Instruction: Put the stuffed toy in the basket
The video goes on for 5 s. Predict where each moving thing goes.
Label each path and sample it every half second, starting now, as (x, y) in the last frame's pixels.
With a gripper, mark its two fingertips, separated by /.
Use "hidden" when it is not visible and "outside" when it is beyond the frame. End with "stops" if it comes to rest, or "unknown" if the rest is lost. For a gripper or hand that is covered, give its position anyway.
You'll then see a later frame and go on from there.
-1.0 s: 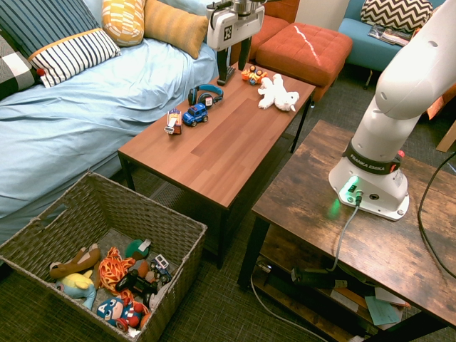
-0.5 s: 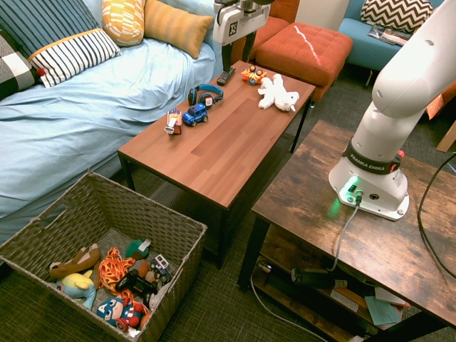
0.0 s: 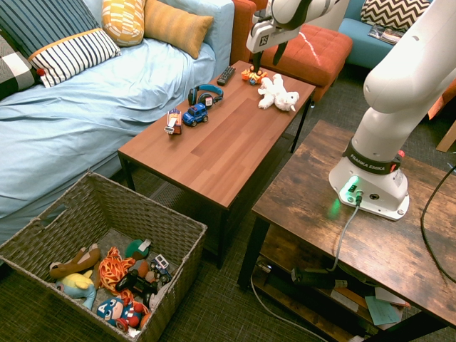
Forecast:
white stuffed unicorn: (277, 94) (277, 94) (278, 95) (277, 95) (274, 89) (271, 79) (250, 49) (209, 25) (157, 28) (89, 67) (58, 136)
gripper: (274, 66)/(257, 74) (289, 81)/(273, 86) (291, 93)/(276, 97) (289, 100)/(273, 103) (284, 101)/(272, 103) (276, 96)/(270, 97) (261, 55)/(259, 55) (213, 31)/(210, 32) (173, 39)/(170, 40) (106, 66)/(102, 67) (73, 141)/(69, 144)

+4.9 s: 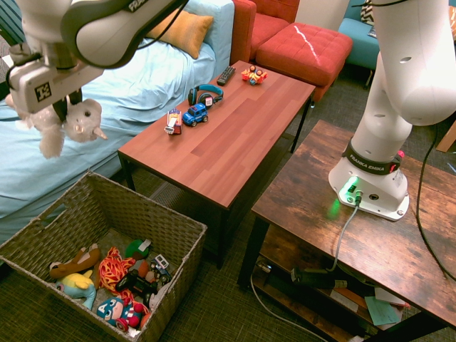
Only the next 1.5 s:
white stuffed unicorn: (56, 120) (64, 178) (70, 196) (74, 206)
gripper: (74, 124)/(70, 127) (80, 175)/(77, 179) (91, 195)/(88, 198) (87, 198)/(83, 202)

